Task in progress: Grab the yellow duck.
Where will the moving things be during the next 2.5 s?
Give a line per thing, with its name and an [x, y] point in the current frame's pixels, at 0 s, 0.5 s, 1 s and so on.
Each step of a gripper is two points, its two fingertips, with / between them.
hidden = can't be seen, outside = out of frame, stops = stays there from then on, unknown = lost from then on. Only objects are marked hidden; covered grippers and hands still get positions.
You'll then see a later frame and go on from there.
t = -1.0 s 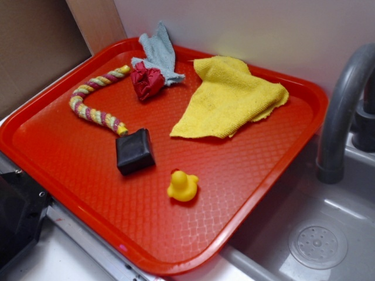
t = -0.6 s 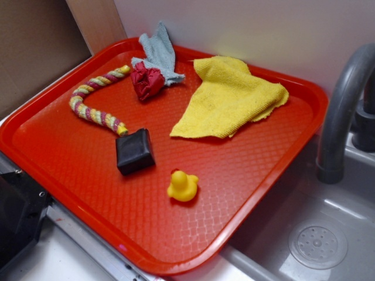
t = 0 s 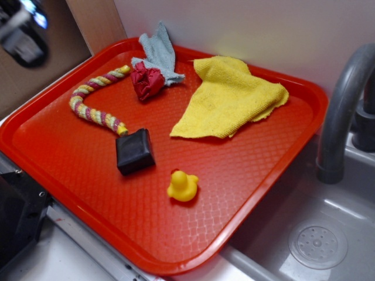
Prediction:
black robot gripper: [35, 61]/[43, 27] [115, 120]/[122, 80] [157, 178]/[163, 131] [169, 203]/[173, 159] [183, 207]/[187, 166] [185, 197]/[188, 172]

